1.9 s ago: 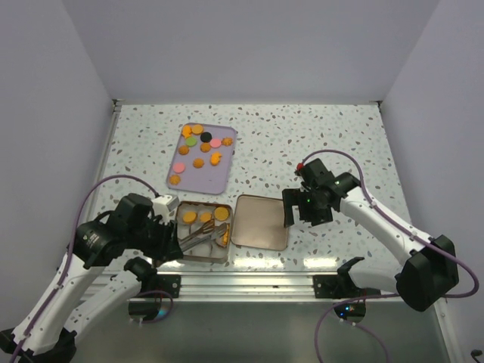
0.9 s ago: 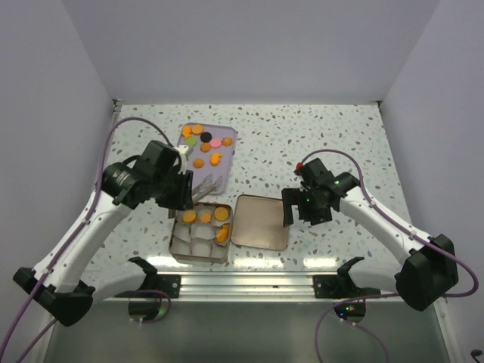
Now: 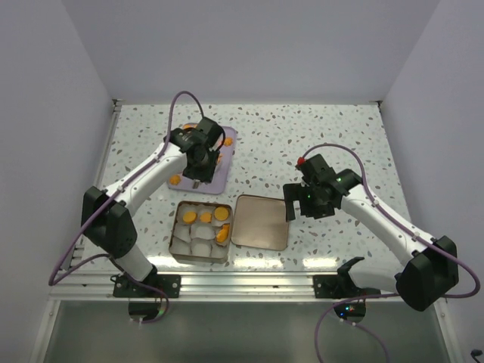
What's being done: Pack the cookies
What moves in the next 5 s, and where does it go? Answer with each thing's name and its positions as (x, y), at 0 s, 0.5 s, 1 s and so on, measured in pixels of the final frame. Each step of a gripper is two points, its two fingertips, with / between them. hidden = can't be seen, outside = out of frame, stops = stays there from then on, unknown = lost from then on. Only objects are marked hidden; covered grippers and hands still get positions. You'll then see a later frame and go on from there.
metal tongs: (206, 171) (204, 169) (199, 167) (188, 178) (180, 213) (184, 228) (185, 233) (186, 234) (184, 219) (176, 196) (162, 189)
orange fish-shaped cookie: (216, 159) hidden (210, 157) (202, 159) (197, 193) (203, 210) (207, 217) (214, 218) (219, 218) stops
robot's left gripper: (196, 179)/(207, 182) (199, 176)/(207, 178) (192, 167)/(201, 169) (173, 193)/(182, 194) (165, 229)/(173, 230) (168, 244)/(175, 246) (166, 250)/(174, 252) (165, 250)/(175, 253) (168, 246)/(176, 248) (164, 204)/(174, 203) (151, 210)/(161, 208)
robot's right gripper: (287, 219)/(314, 217) (289, 218)/(316, 216) (289, 218)/(316, 216) (282, 220)/(308, 219) (281, 229)/(306, 228) (280, 232)/(304, 232) (280, 232)/(304, 232) (280, 233)/(304, 232) (278, 230)/(302, 229) (242, 200)/(263, 198) (226, 216)/(243, 213)

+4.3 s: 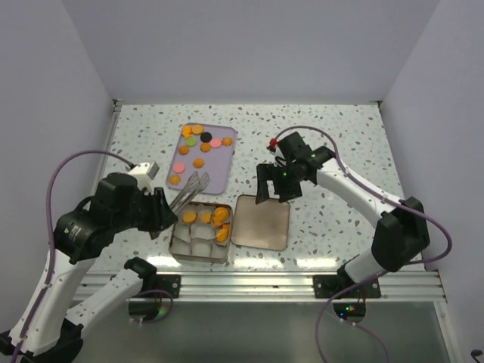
metal tongs: (181, 200) (163, 188) (160, 191) (161, 191) (164, 192) (175, 189) (187, 183) (191, 175) (190, 171) (192, 171) (194, 166)
square cookie tin with paper cups: (201, 231) (201, 231) (201, 231) (203, 231) (224, 221) (248, 208) (258, 199) stops
square gold tin lid: (260, 222) (260, 222) (260, 222) (262, 222) (281, 222) (302, 223) (309, 224) stops
orange fish-shaped cookie: (222, 234) (222, 234) (222, 234) (224, 233) (245, 223) (268, 213) (277, 204) stops
orange fish-shaped cookie: (219, 218) (219, 218) (219, 218) (220, 216) (242, 207) (266, 197) (277, 189) stops
robot's left gripper: (168, 217)/(177, 217) (155, 205)/(165, 203) (151, 212)/(160, 209) (152, 211)/(161, 209) (154, 210)/(163, 207) (166, 206)/(175, 204) (183, 192)/(194, 192) (181, 178)/(191, 178) (181, 178)/(191, 179) (183, 178)/(194, 179) (187, 171)/(196, 172)
robot's right gripper: (257, 203)/(279, 201) (228, 215)/(247, 211) (229, 214)/(238, 212) (232, 210)/(235, 209) (252, 200)/(254, 199) (278, 195)/(281, 195) (282, 176)/(293, 176) (280, 181)/(301, 182) (290, 196)/(315, 198) (294, 201)/(320, 204) (295, 206)/(321, 208)

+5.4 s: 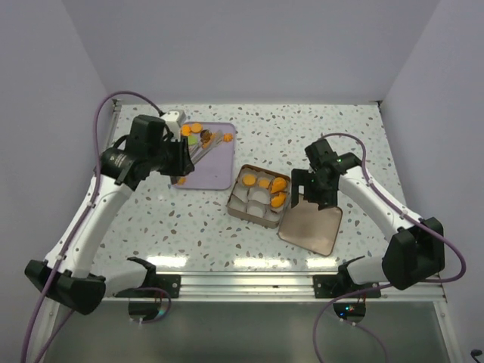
metal tongs: (197, 155) (216, 181) (234, 197) (238, 198) (239, 195) (237, 183) (205, 172) (198, 162) (199, 160) stops
ridged orange cookie: (212, 137) (235, 165) (254, 183) (256, 185) (258, 188) stops
robot's left gripper: (185, 167)/(194, 168) (201, 196)/(209, 198) (220, 208)/(228, 210) (224, 207)/(232, 209) (225, 208)/(235, 211) (224, 195)/(235, 198) (189, 180)/(202, 180) (190, 170)/(202, 170) (191, 166)/(202, 166) (193, 166)/(202, 166) (193, 159)/(201, 160)
robot's right gripper: (293, 206)/(319, 208) (292, 210)/(319, 212) (296, 217)/(323, 219) (296, 219)/(323, 220) (296, 219)/(323, 220) (297, 219)/(324, 220) (296, 219)/(323, 221) (296, 220)/(323, 223) (302, 223)/(330, 226) stops

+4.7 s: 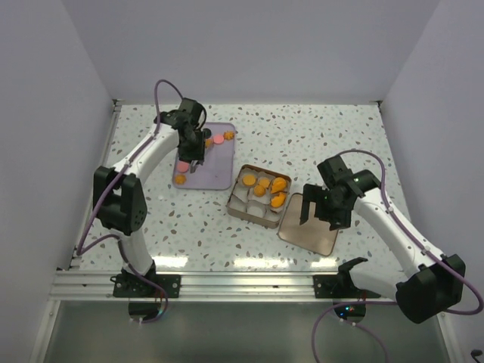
metal tongs: (200, 155) (201, 162) (208, 174) (217, 185) (216, 191) (214, 194) (215, 194) (216, 192) (216, 190) (215, 179) (212, 157)
round orange cookie: (208, 142) (215, 146) (227, 157) (238, 172) (237, 180) (236, 183) (236, 183) (237, 183) (241, 187) (245, 195) (245, 195)
robot's left gripper: (193, 163)/(202, 163) (190, 160)/(199, 160) (192, 187)/(200, 189) (204, 197)/(212, 199) (198, 203)/(206, 206) (199, 205)/(207, 208) (199, 204)/(207, 208) (200, 200)/(209, 204) (200, 199)/(210, 203) (202, 184)/(212, 187) (200, 160)/(210, 161)
robot's right gripper: (302, 222)/(329, 228) (296, 217)/(323, 222) (294, 222)/(320, 226) stops

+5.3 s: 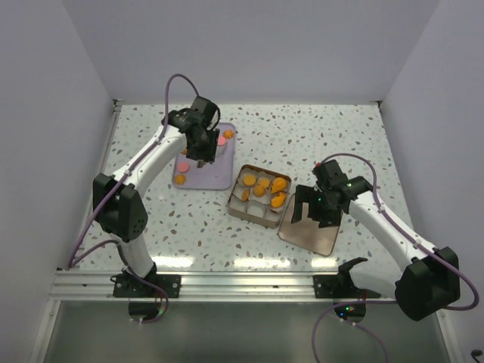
metal tongs: (209, 151) (212, 153) (211, 150) (216, 134) (223, 165) (225, 201) (229, 211) (231, 212) (231, 212) (238, 190) (218, 153)
round pink cookie: (220, 141) (220, 141) (219, 137) (229, 117) (245, 147) (249, 189) (252, 202) (254, 205) (256, 211) stops
robot's left gripper: (200, 160)/(211, 162) (201, 162)/(213, 164) (203, 158)/(211, 159) (205, 146)/(214, 148) (207, 180)/(215, 184) (208, 214)/(215, 218) (212, 218)/(219, 223) (214, 220)/(221, 224) (214, 218)/(223, 224) (221, 197)/(231, 203) (203, 158)/(215, 161)

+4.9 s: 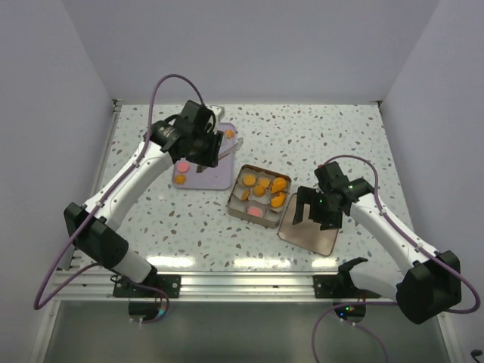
metal tongs: (219, 154) (215, 147) (217, 145) (218, 146) (218, 132) (214, 145) (213, 186) (214, 203) (216, 207) (211, 197) (203, 181)
orange flower-shaped cookie: (228, 134) (228, 134) (227, 134) (228, 131) (227, 120) (225, 133) (231, 174) (234, 192) (236, 199) (236, 202) (237, 205)
robot's left gripper: (206, 161)/(218, 164) (203, 155)/(214, 156) (207, 152)/(217, 153) (210, 152)/(219, 153) (210, 142)/(218, 143) (193, 159)/(202, 161) (195, 204)/(203, 207) (195, 214)/(203, 217) (197, 217)/(204, 221) (196, 217)/(205, 221) (185, 192)/(197, 195)
robot's right gripper: (294, 222)/(320, 228) (294, 219)/(321, 223) (293, 215)/(319, 220) (293, 215)/(320, 218) (293, 215)/(319, 218) (291, 214)/(317, 218) (290, 217)/(316, 220) (290, 218)/(316, 222) (291, 223)/(317, 226) stops

